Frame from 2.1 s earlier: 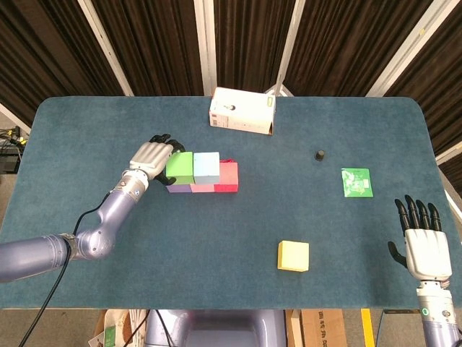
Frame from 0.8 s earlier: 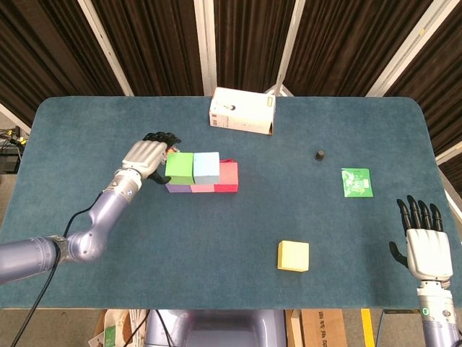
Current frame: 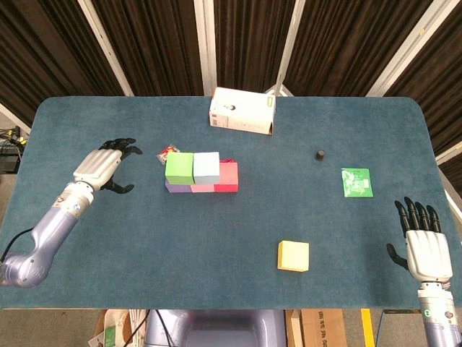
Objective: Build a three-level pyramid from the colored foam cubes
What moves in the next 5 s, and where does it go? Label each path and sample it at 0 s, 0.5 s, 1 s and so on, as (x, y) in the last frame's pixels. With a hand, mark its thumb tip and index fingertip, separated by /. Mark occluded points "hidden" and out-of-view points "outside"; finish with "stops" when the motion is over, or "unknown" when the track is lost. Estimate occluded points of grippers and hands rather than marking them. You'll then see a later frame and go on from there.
left robot hand: (134, 186)/(142, 153) (128, 200)/(138, 168) (138, 202)/(148, 167) (148, 202)/(159, 166) (155, 204)/(165, 167) (159, 205)/(168, 168) (159, 204)/(169, 171) (148, 197)/(157, 164) (117, 192)/(121, 152) (54, 220)/(48, 176) (29, 232)/(14, 189)
right robot hand: (388, 244)/(396, 202) (387, 245)/(395, 202) (386, 245)/(393, 202) (388, 244)/(396, 202) (389, 244)/(398, 201) (390, 244)/(399, 201) (391, 244)/(400, 201) (390, 244)/(398, 201) (385, 247)/(392, 203) (365, 261)/(364, 218) (349, 267)/(346, 218)

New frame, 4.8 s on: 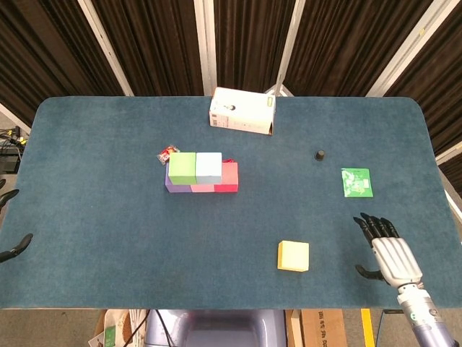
yellow foam cube: (293, 256) (293, 256) (293, 256) (293, 256) (293, 256) (293, 256) (293, 256) (292, 255) (293, 251) (300, 231) (304, 201)
left robot hand: (32, 235)/(19, 191) (25, 228)/(7, 185) (18, 224)/(0, 184) (17, 223)/(0, 182) (13, 220)/(0, 181) (13, 220)/(0, 180) (12, 220)/(0, 180) (11, 219)/(0, 179) (8, 219)/(0, 179) outside outside
right robot hand: (356, 266)/(354, 218) (339, 267)/(334, 219) (320, 273)/(312, 225) (309, 280)/(301, 231) (298, 277)/(292, 229) (297, 275)/(292, 233) (295, 273)/(291, 236) (292, 271)/(290, 238) (292, 267)/(291, 235) (301, 248)/(299, 214) (304, 218)/(302, 183)

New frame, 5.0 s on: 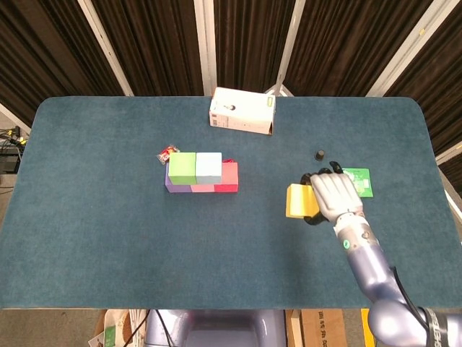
yellow foam cube: (304, 201) (256, 166) (232, 158) (210, 155) (198, 156) (195, 154) (193, 156) stops
right robot hand: (304, 218)/(302, 183) (258, 182)/(256, 146) (233, 173)/(231, 138) (211, 169)/(209, 135) (199, 170)/(198, 136) (196, 168)/(194, 135) (193, 170)/(191, 137) stops

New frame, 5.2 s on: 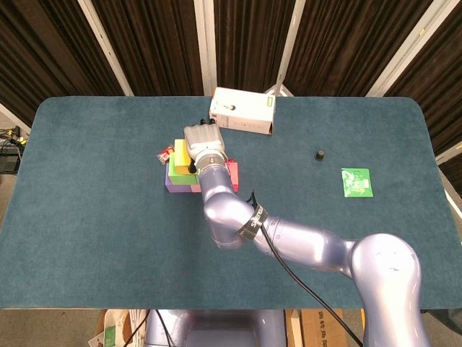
right robot hand: (190, 171)/(188, 137) (192, 171)/(190, 139) (193, 171)/(190, 138) (195, 172)/(191, 138) (195, 172)/(192, 138) (195, 174)/(192, 140) (193, 173)/(190, 138) (192, 174)/(188, 138) (191, 175)/(184, 132) (203, 163)/(195, 116) (276, 166)/(276, 116)

